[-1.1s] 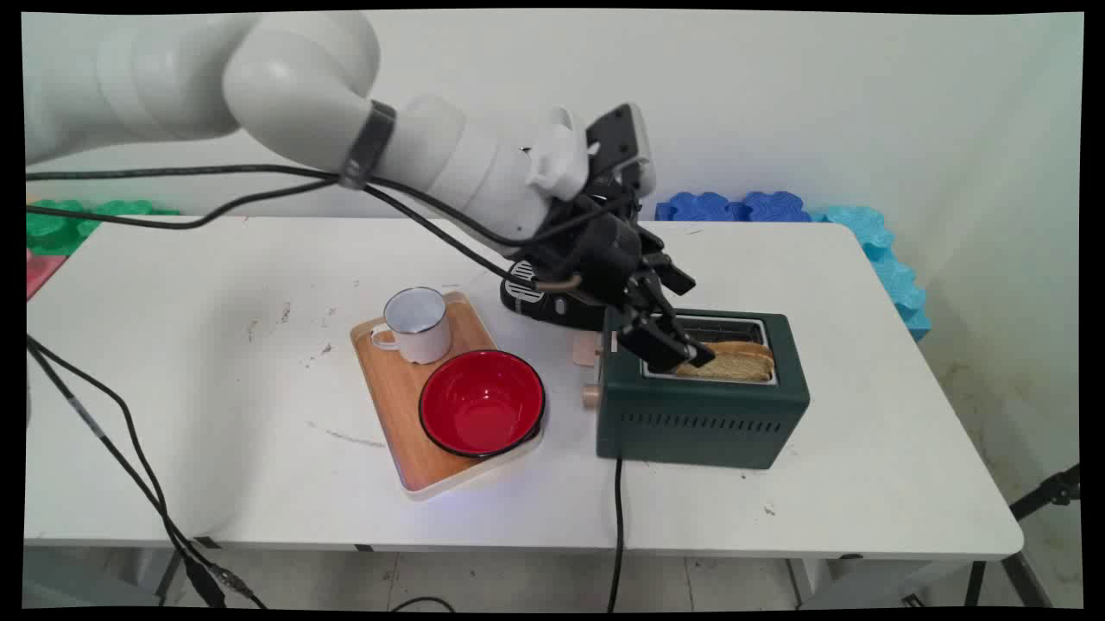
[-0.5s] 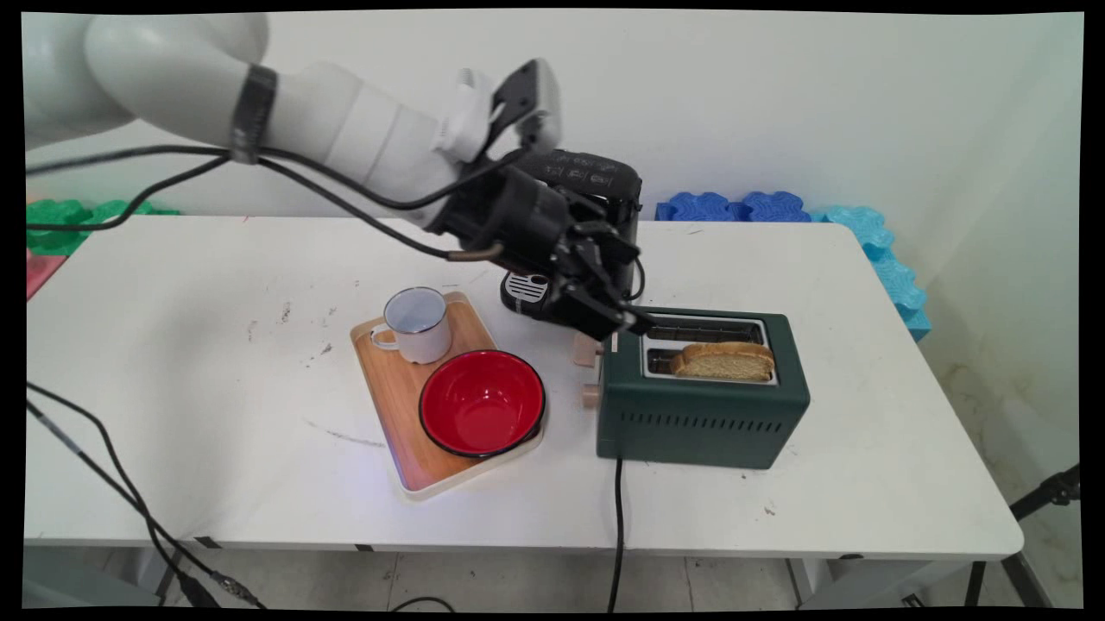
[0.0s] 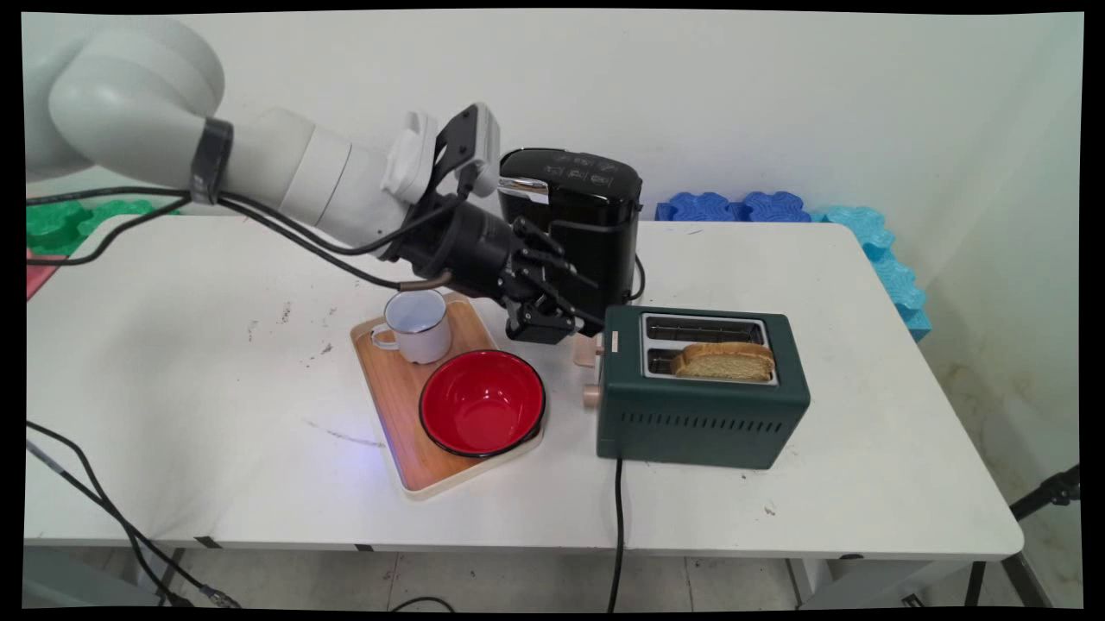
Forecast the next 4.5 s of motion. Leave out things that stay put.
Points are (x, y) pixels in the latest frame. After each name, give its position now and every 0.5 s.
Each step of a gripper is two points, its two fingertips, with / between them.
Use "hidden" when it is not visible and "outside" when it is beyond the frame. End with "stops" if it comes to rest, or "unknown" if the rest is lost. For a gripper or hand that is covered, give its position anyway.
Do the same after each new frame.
beige toaster lever: (585, 348) (585, 348) (585, 348) (585, 351) (585, 355) (586, 360) (587, 368) (587, 376) stops
black robot gripper: (601, 323)/(597, 286) (588, 329)/(588, 307) (575, 335)/(578, 328) (580, 344)/(584, 338) (587, 346)/(590, 341) (593, 348)/(596, 343) (596, 356)/(599, 351) (595, 364)/(598, 359) (593, 370)/(597, 365) (592, 373)/(596, 367)

